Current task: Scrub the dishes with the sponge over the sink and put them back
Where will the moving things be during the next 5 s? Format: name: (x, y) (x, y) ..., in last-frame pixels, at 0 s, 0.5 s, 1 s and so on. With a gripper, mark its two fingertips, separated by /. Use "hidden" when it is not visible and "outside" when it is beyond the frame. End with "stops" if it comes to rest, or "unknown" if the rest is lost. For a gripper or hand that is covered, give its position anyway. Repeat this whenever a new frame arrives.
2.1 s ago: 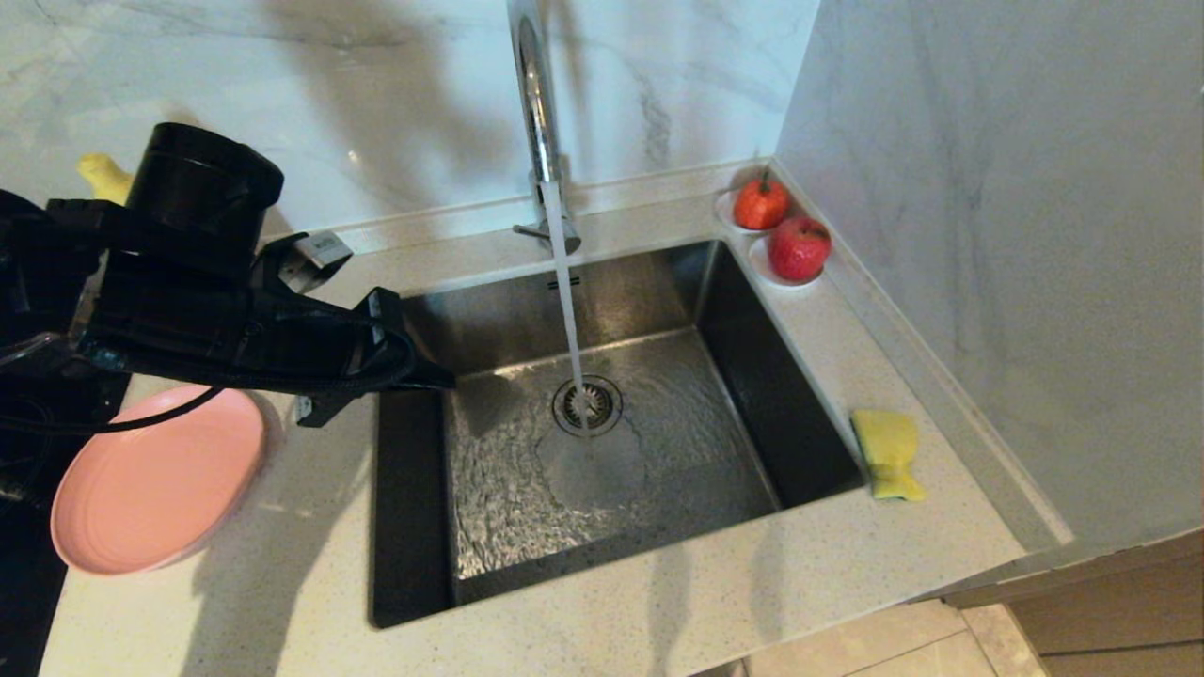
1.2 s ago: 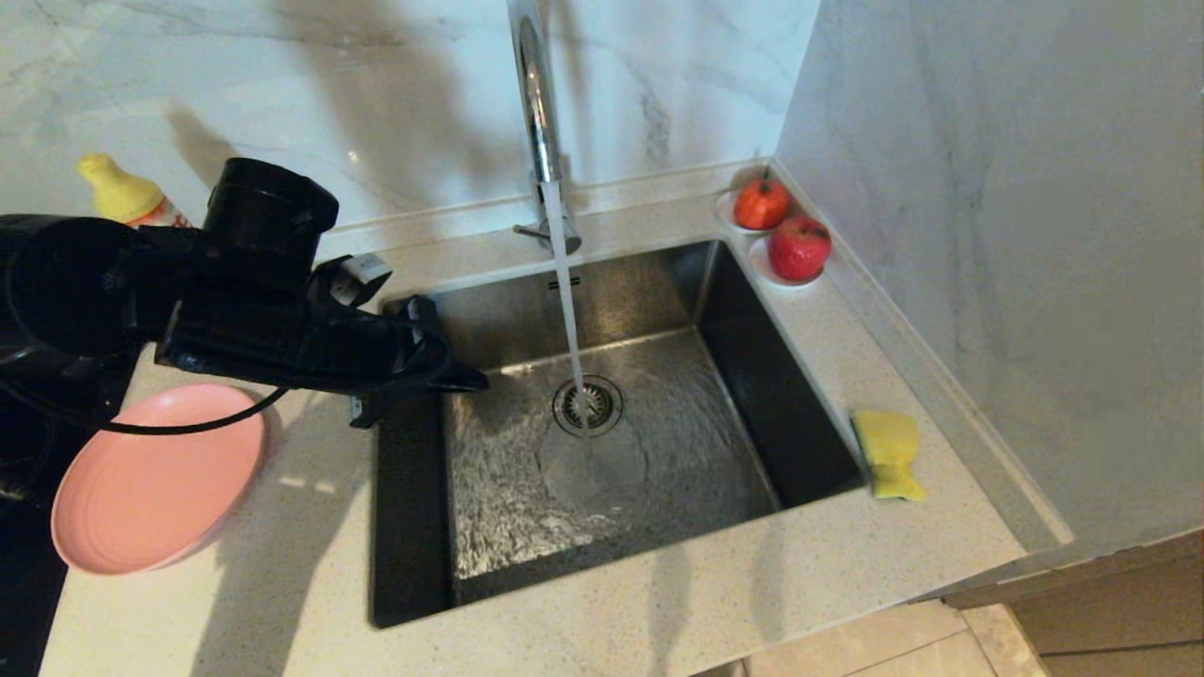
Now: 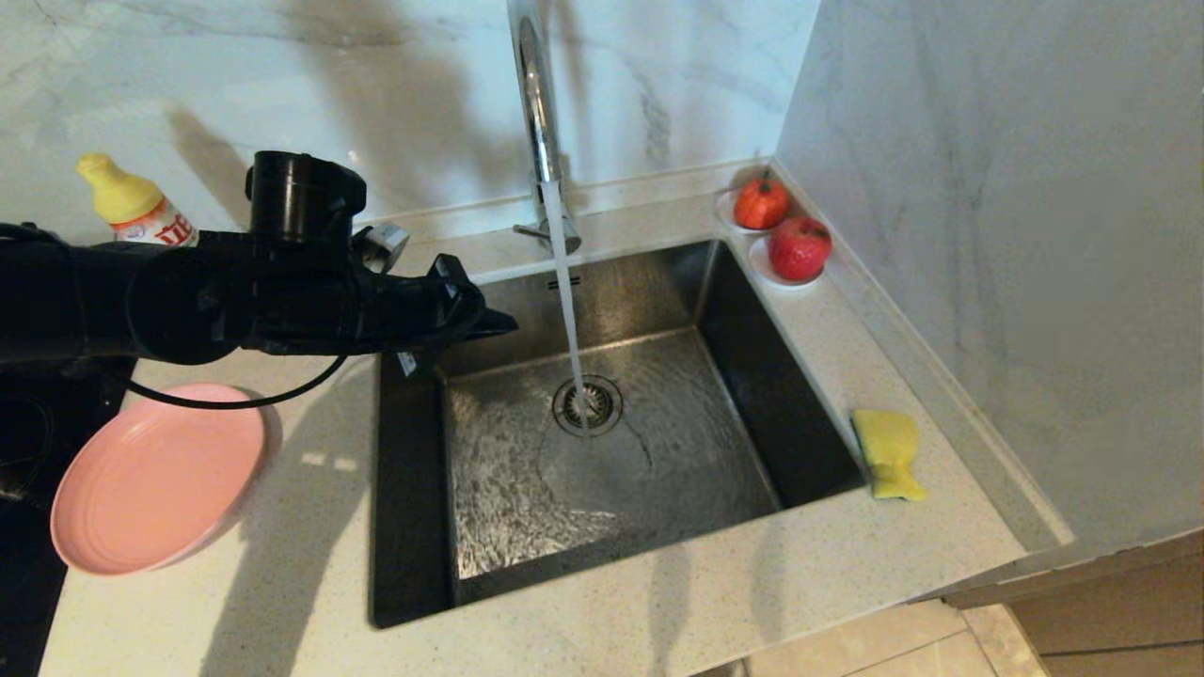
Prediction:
robot's left gripper: (523, 318)/(523, 317) (525, 291)/(525, 290) (528, 284)/(528, 283) (527, 274)/(528, 274) (523, 255)/(524, 254) (523, 244)/(524, 243) (524, 256)/(525, 255) (523, 264)/(523, 263) (523, 252)/(523, 251) (530, 253)/(531, 252) (528, 242)/(529, 241)

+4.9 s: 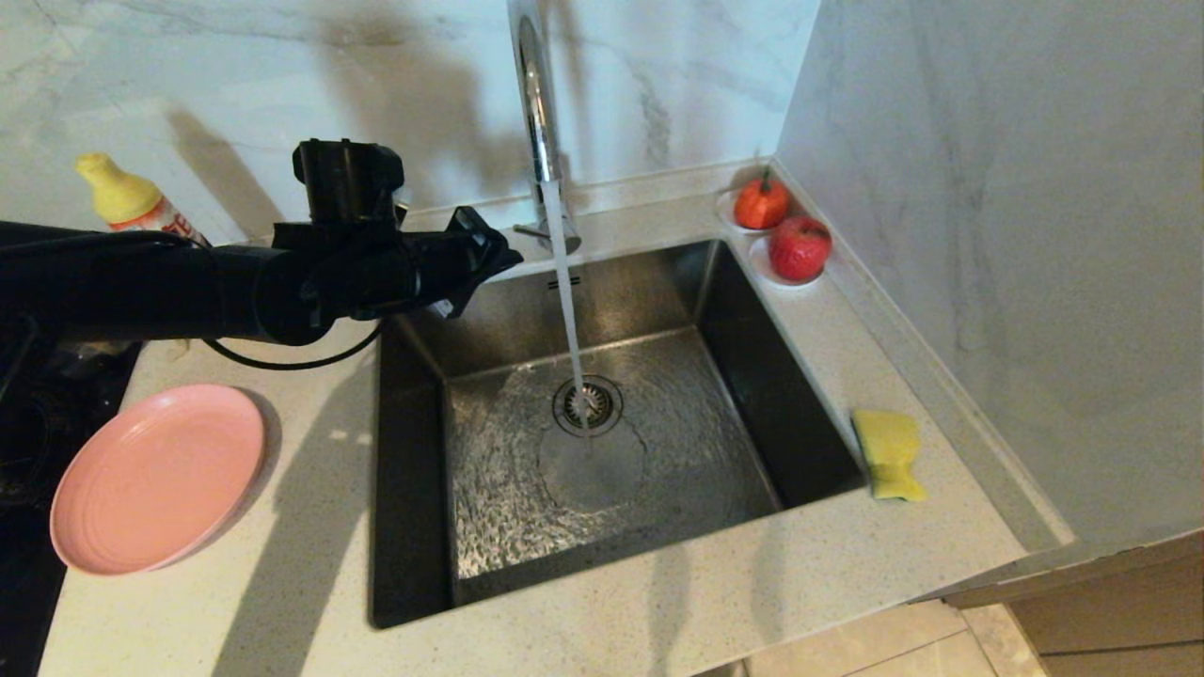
robot's left gripper: (528, 249)/(528, 248) (530, 239)/(531, 238) (532, 230)/(533, 229) (535, 225)/(535, 224) (530, 218)/(531, 217) (522, 210)/(522, 210) (516, 244)/(516, 243) (446, 235)/(447, 235) (190, 257)/(192, 256) outside outside

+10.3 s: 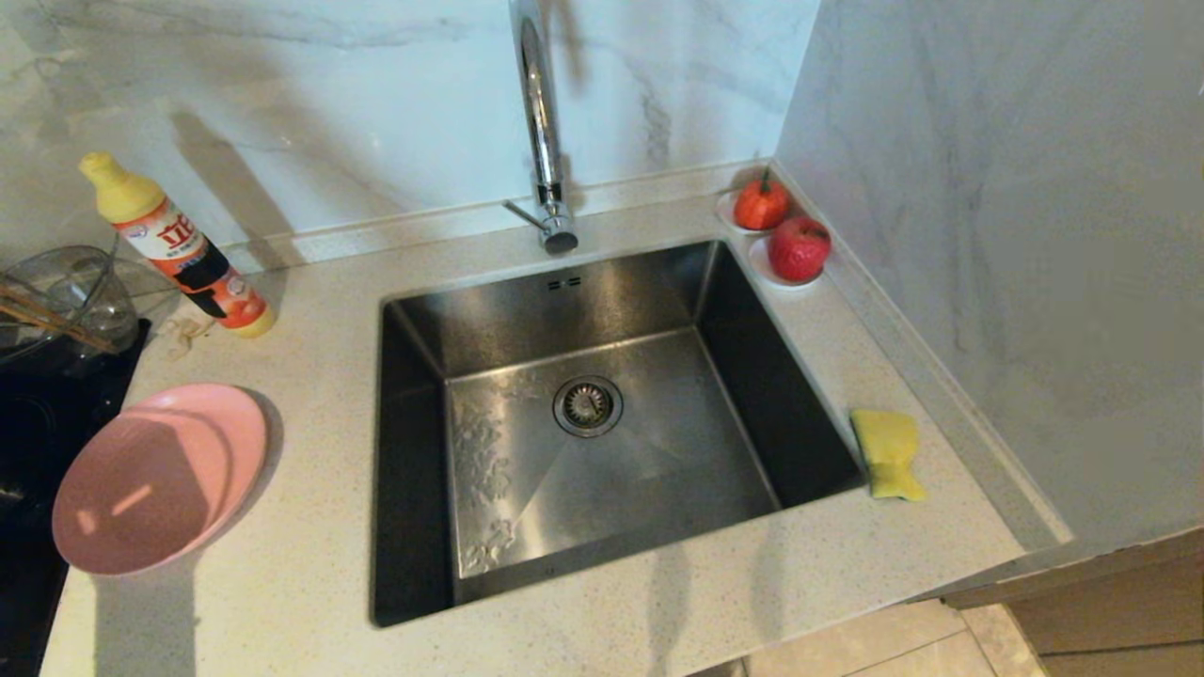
blue bowl: hidden hidden hidden (73, 448) (109, 454) (134, 457) stops
robot's left gripper: outside outside outside (121, 401)/(123, 400) (177, 414)/(178, 414) (201, 420)/(203, 419) (192, 425)/(220, 417) (154, 383)/(230, 353) (150, 253)/(207, 232) (269, 142)/(270, 142) outside

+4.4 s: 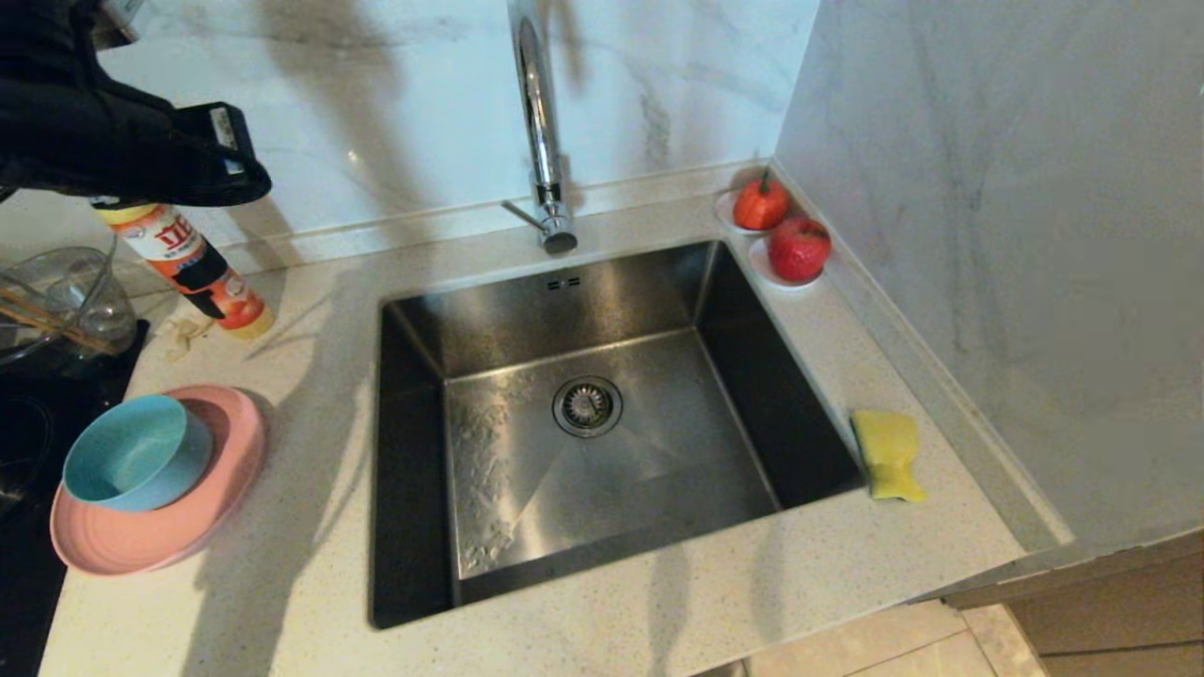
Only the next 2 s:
robot's left gripper: (256, 158)/(258, 158) (103, 111)/(106, 111) outside outside outside

